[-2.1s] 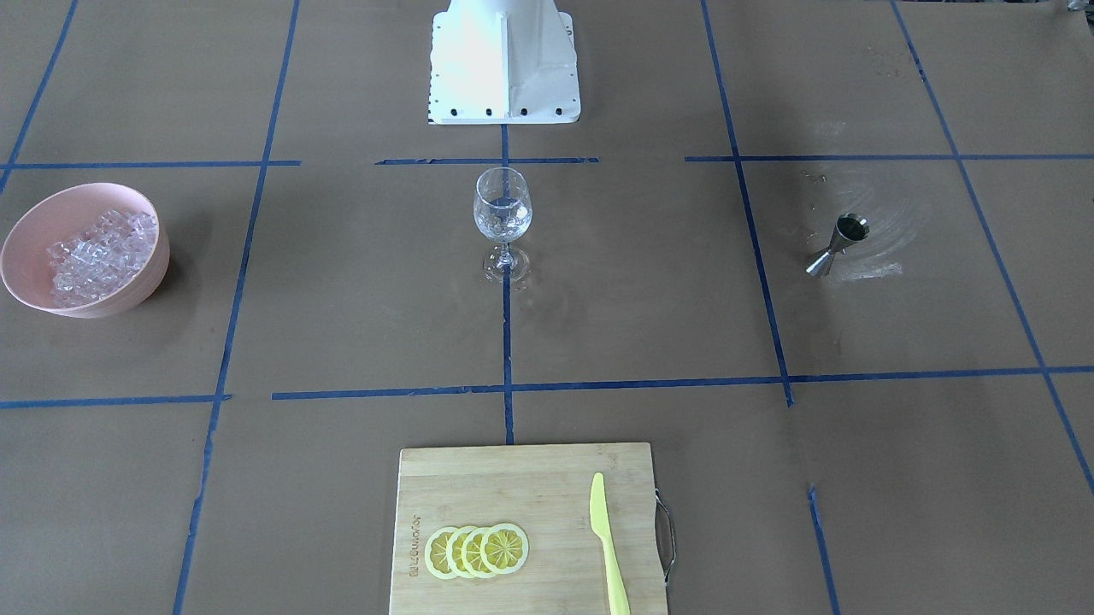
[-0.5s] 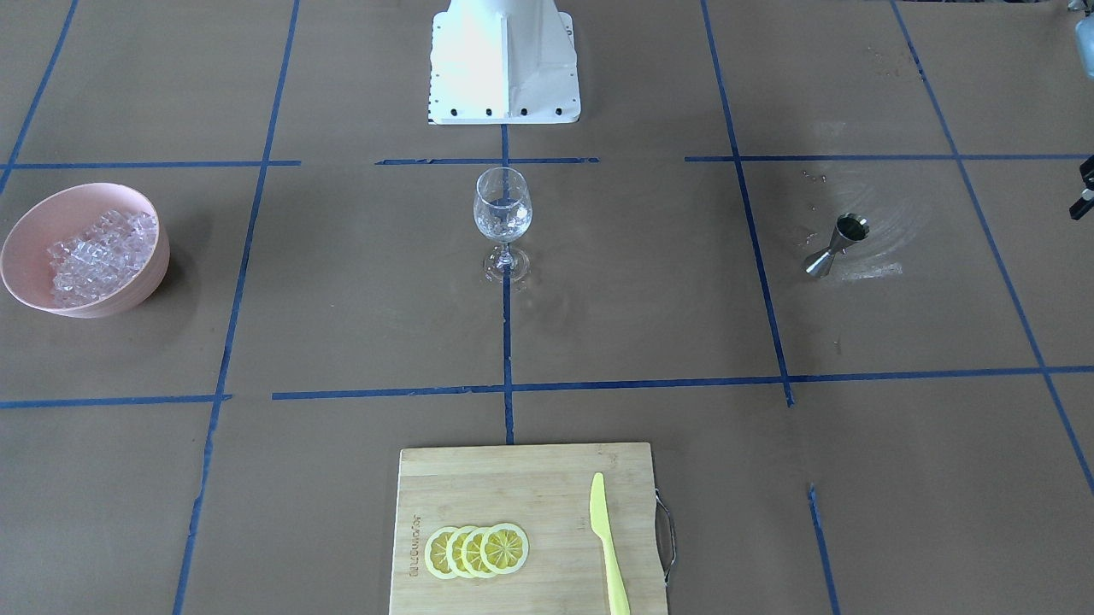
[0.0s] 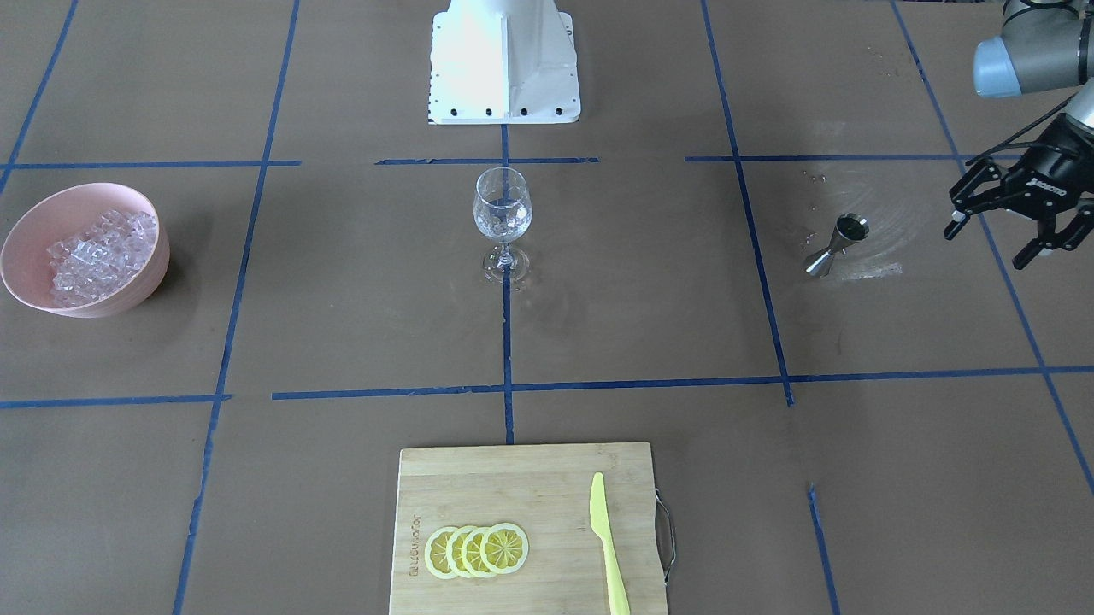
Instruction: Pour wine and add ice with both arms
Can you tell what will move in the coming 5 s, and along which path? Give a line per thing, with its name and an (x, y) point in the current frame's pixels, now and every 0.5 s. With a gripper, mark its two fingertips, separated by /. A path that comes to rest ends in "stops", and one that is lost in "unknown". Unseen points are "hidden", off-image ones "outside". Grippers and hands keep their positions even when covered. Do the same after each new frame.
robot's left gripper: (1017, 264)/(952, 237) (971, 227)/(910, 198) (943, 192)/(889, 160) (914, 196)/(864, 167) (885, 206)/(832, 184) (874, 223)/(819, 208) (865, 243)/(809, 233) (859, 253)/(803, 246) (856, 258)/(808, 252) (857, 260)/(812, 255) (860, 259)/(816, 255)

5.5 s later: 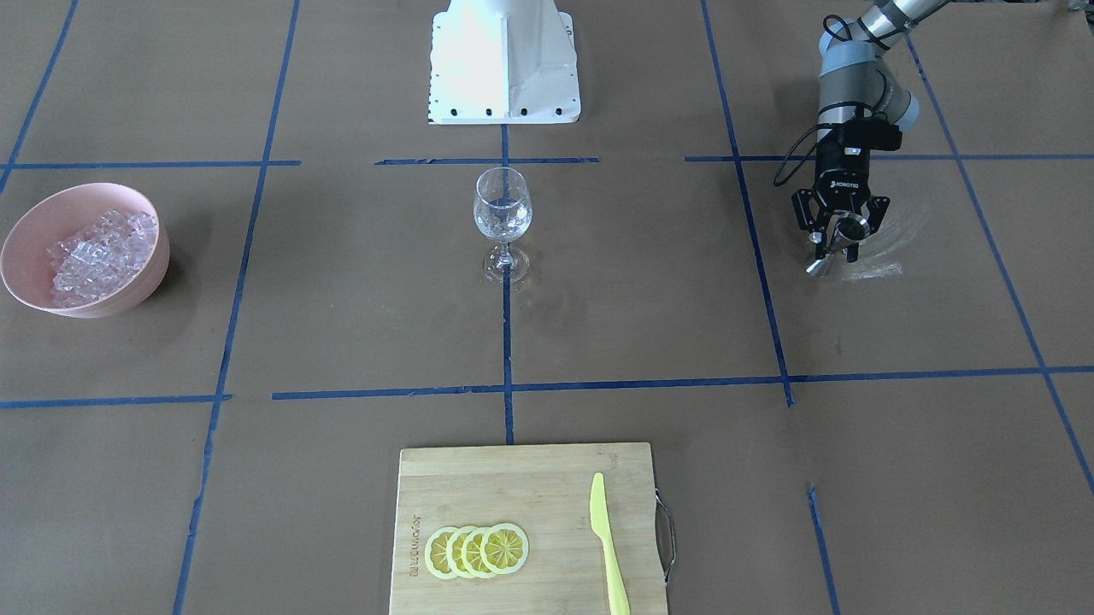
steel jigger: (838, 244) (833, 239) (829, 234) (809, 227) (748, 215) (662, 198) (621, 190) (593, 185) (565, 179) (549, 179) (547, 181)
robot's left gripper: (853, 261)/(819, 258) (841, 262)/(827, 261) (837, 260)/(824, 259) (818, 247)/(804, 245) (750, 238)/(736, 235) (661, 224)/(646, 221) (624, 208)/(609, 206) (591, 199)/(577, 197) (571, 203)/(559, 202) (556, 202)/(545, 202) (551, 207)/(542, 208)

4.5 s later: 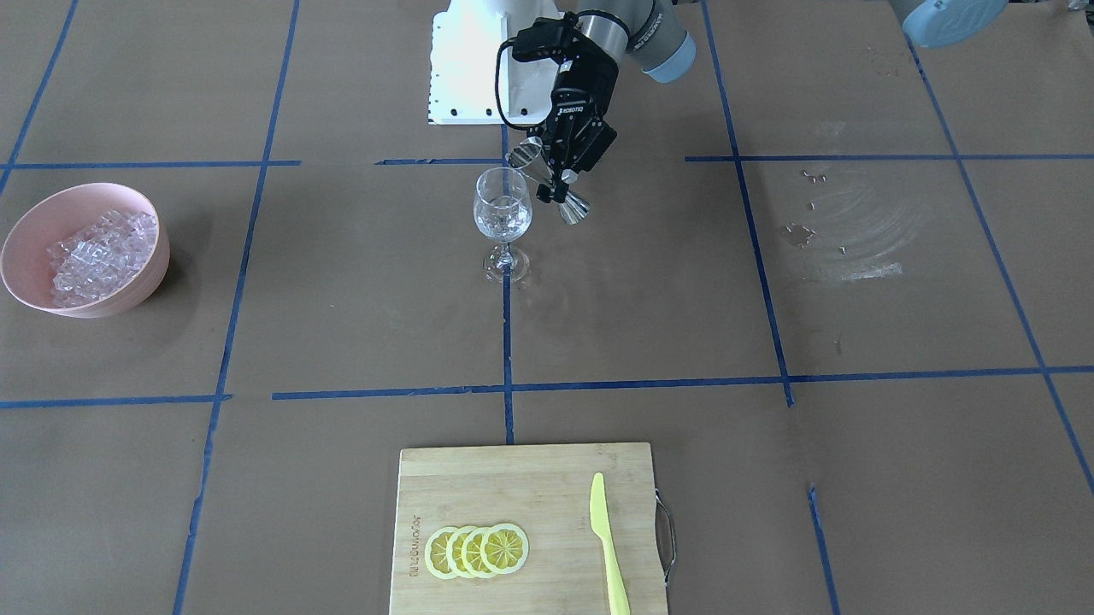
steel jigger: (549, 179) (547, 181) (545, 183) (544, 184) (544, 184) (554, 184) (571, 184) (621, 189) (720, 202) (808, 218) (821, 228)
robot's left gripper: (556, 202)/(545, 202) (551, 207)/(542, 208) (550, 210)/(544, 212) (549, 202)/(544, 205) (545, 202)/(543, 205) (548, 204)/(547, 206) (557, 203)/(553, 204) (618, 213)/(605, 211) (742, 228)/(728, 225) (810, 244)/(796, 241) (819, 252)/(806, 249)

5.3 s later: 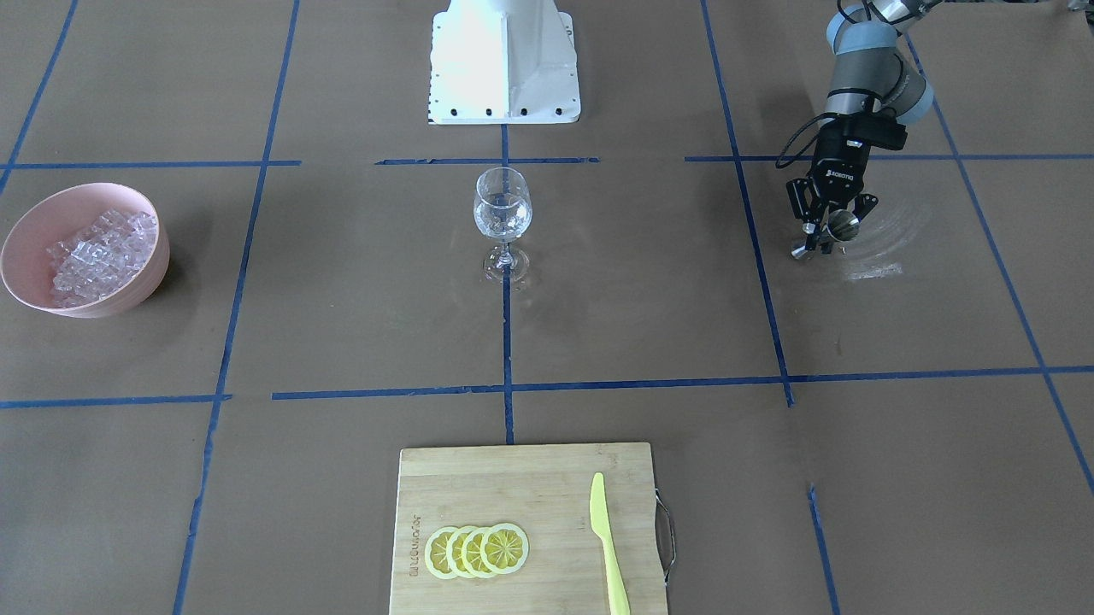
robot's left gripper: (824, 254)/(811, 251) (836, 255)/(823, 253) (841, 256)/(829, 254) (837, 254)/(824, 252) (833, 253)/(820, 250) (833, 252)/(818, 250) (835, 252)/(816, 249) (848, 249)/(804, 242) (858, 235)/(804, 222) (874, 211)/(822, 194) (927, 200)/(872, 185)
robot's right gripper: outside outside outside outside outside outside outside outside outside outside (3, 273)/outside

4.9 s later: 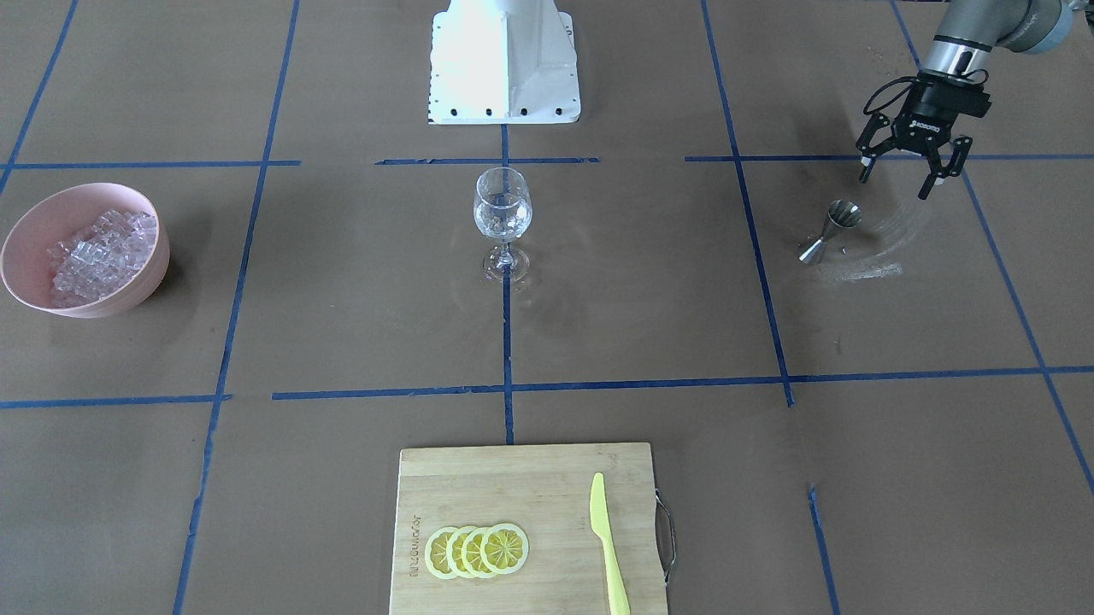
clear ice cube: (106, 260) (106, 260) (106, 260) (106, 260) (106, 260) (107, 249) (108, 238) (235, 223) (362, 207) (459, 193) (512, 183)
robot's left gripper: (918, 199)/(863, 184) (977, 215)/(920, 200) (1021, 237)/(964, 220) (1033, 237)/(985, 227) (1035, 234)/(987, 224) (1035, 231)/(988, 221) (1034, 224)/(987, 214) (1034, 220)/(987, 208) (1034, 219)/(987, 206) (1034, 214)/(986, 200) (1034, 212)/(987, 197)
robot's right gripper: outside (73, 265)/outside (96, 255)/(26, 265) (109, 255)/(49, 248) (110, 265)/(57, 251) (104, 262)/(83, 256) (108, 246)/(95, 243) (179, 238)/(166, 236) (367, 216)/(355, 213) (512, 196)/(499, 192) (517, 192)/(504, 189)

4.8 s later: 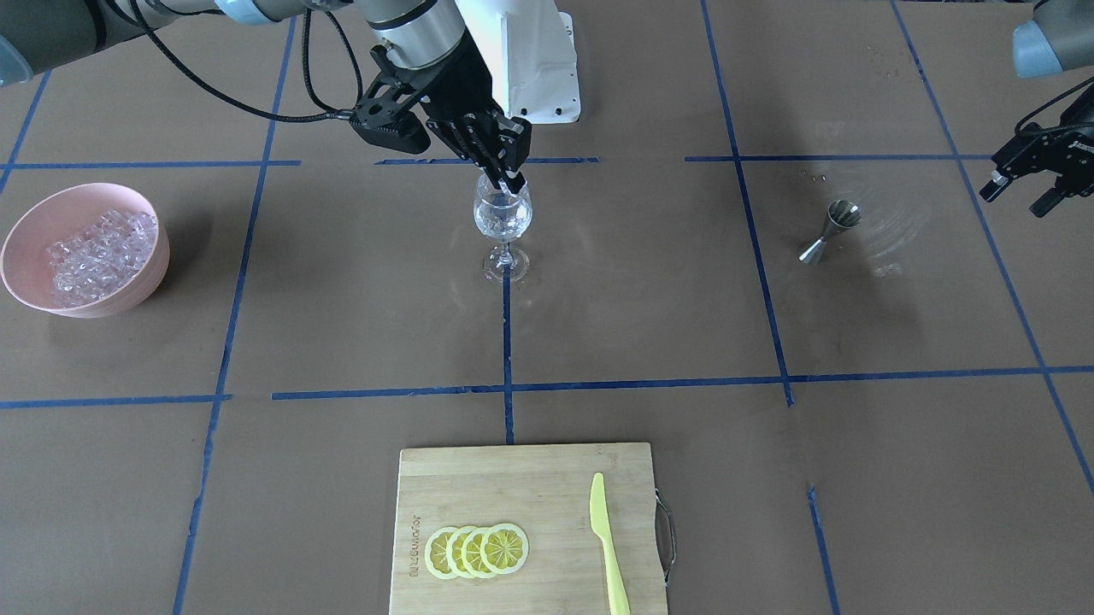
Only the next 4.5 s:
clear ice cube: (515, 184) (510, 181) (507, 192) (505, 205) (503, 215) stops
robot's left gripper: (1034, 213)/(986, 198) (1034, 211)/(987, 196) (1035, 211)/(988, 197) (1036, 211)/(988, 197) (1042, 215)/(993, 201) (1050, 222)/(997, 206) outside/(1041, 222) outside outside outside
robot's right gripper: (520, 194)/(507, 190) (516, 188)/(503, 185) (516, 186)/(499, 181) (519, 180)/(470, 168) (390, 206)/(339, 189) (133, 251)/(75, 238) outside outside stops

